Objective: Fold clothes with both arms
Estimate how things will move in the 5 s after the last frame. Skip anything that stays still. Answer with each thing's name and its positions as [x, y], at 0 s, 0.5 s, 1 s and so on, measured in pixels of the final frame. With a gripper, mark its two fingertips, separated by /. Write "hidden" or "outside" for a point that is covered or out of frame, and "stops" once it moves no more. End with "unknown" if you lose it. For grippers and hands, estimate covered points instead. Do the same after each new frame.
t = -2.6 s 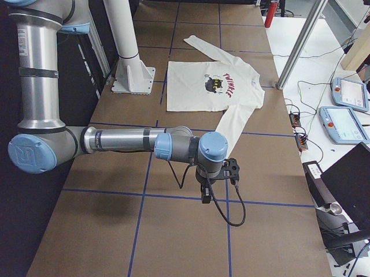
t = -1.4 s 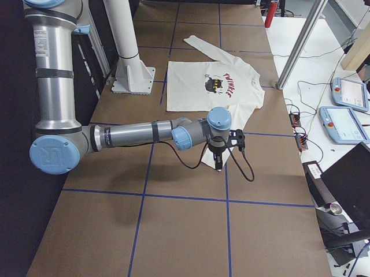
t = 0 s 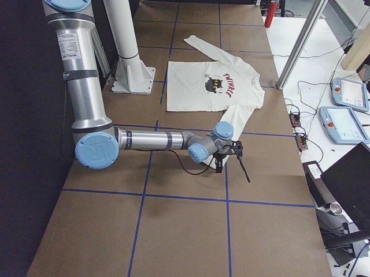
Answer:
cream long-sleeve shirt: [217, 90] [217, 90] [217, 90] [217, 90] [217, 90] [217, 90] [216, 87] [216, 85] [214, 83] stops
robot's right gripper: [217, 155]/[218, 170] [214, 156]/[215, 171] [212, 157]/[212, 172] [211, 159]/[211, 169] [211, 162]/[211, 165] [212, 158]/[212, 159] [223, 127]/[223, 128] [243, 82]/[243, 82] [233, 52]/[233, 52] [217, 53]/[217, 53] [213, 53]/[213, 53]

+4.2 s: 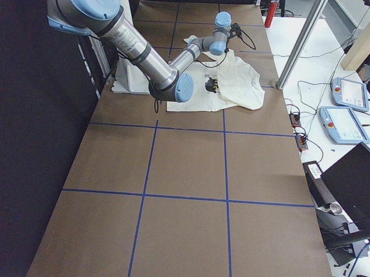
robot's left gripper: outside/[212, 1] outside/[212, 2] outside/[212, 2] outside/[212, 2] outside/[214, 2] [215, 15]/[215, 20] [200, 29]/[203, 33] [191, 34]/[195, 39] stops
robot's right gripper: [223, 50]/[223, 50] [215, 54]/[215, 54] [211, 52]/[211, 53] [206, 51]/[207, 53] [206, 46]/[209, 57] [220, 58]/[221, 68] [227, 83]/[230, 94] [228, 90]/[231, 101] stops

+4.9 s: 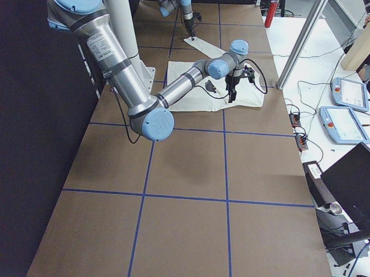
robot's left gripper: [190, 36]/[193, 41] [190, 39]/[192, 41] [190, 39]/[191, 41] [190, 40]/[190, 40] [194, 40]/[194, 41] [218, 39]/[219, 39] [231, 45]/[231, 45] [228, 71]/[228, 71] [222, 89]/[223, 90] [218, 87]/[223, 91] [215, 67]/[217, 72]
robot's right gripper: [227, 91]/[230, 102] [227, 91]/[230, 102] [227, 91]/[230, 102] [227, 90]/[230, 102] [223, 96]/[225, 108] [212, 107]/[213, 120] [209, 111]/[210, 124] [209, 112]/[210, 125] [210, 111]/[211, 124] [211, 107]/[212, 120] [202, 96]/[201, 108]

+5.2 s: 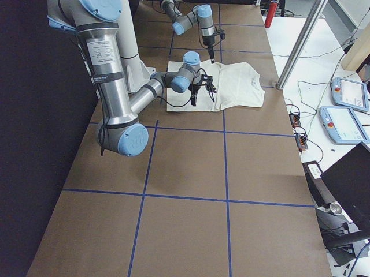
robot's left gripper: [211, 57]/[213, 63] [207, 45]/[207, 50] [207, 45]/[206, 51] [207, 46]/[206, 51] [207, 47]/[207, 52] [207, 47]/[207, 53] [197, 54]/[198, 59] [178, 58]/[180, 64] [170, 58]/[172, 63] stops
robot's right gripper: [195, 94]/[194, 106] [176, 97]/[173, 108] [172, 100]/[168, 111] [171, 104]/[167, 114] [170, 107]/[168, 112] [169, 107]/[169, 107] [171, 101]/[171, 101] [173, 100]/[173, 100] stops

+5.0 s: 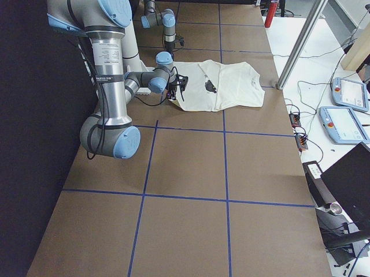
cream long-sleeve shirt: [214, 85] [214, 85] [214, 85] [214, 85] [212, 84] [206, 82] [203, 82] [204, 83] [206, 84] [210, 83] [214, 82]
robot's left gripper: [169, 60]/[171, 65] [170, 61]/[171, 65] [171, 62]/[172, 64] [171, 63]/[171, 63] [170, 58]/[170, 58] [164, 51]/[164, 51] [155, 46]/[155, 46] [165, 45]/[165, 45] [188, 43]/[188, 43] [217, 43]/[217, 43] [226, 51]/[227, 51]
robot's right gripper: [175, 99]/[175, 99] [175, 98]/[175, 98] [176, 97]/[175, 97] [176, 96]/[176, 96] [174, 93]/[173, 93] [162, 84]/[162, 84] [150, 77]/[150, 77] [166, 78]/[166, 78] [197, 87]/[197, 87] [227, 89]/[227, 90] [237, 98]/[237, 98]

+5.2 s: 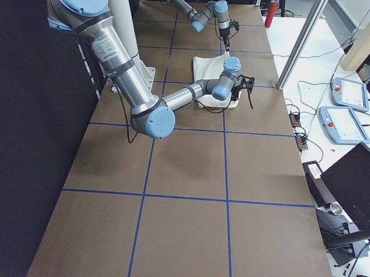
cream long-sleeve shirt: [216, 82] [216, 82] [216, 82] [216, 83] [216, 83] [216, 83] [215, 84] [210, 87] [195, 95] [191, 96] [188, 97]
robot's left gripper: [227, 51]/[227, 51] [228, 52]/[228, 52] [227, 51]/[228, 54] [226, 48]/[229, 53] [225, 46]/[229, 50] [225, 45]/[229, 50] [225, 46]/[229, 50] [225, 46]/[229, 50] [225, 46]/[228, 50] [223, 48]/[226, 52] [202, 60]/[207, 63]
robot's right gripper: [237, 98]/[237, 98] [237, 94]/[236, 94] [235, 91]/[234, 97] [221, 88]/[219, 101] [204, 97]/[201, 110] [207, 98]/[205, 109] [206, 102]/[205, 104] [190, 104]/[190, 104] [160, 106]/[160, 106] [147, 100]/[147, 101] [166, 81]/[166, 94]

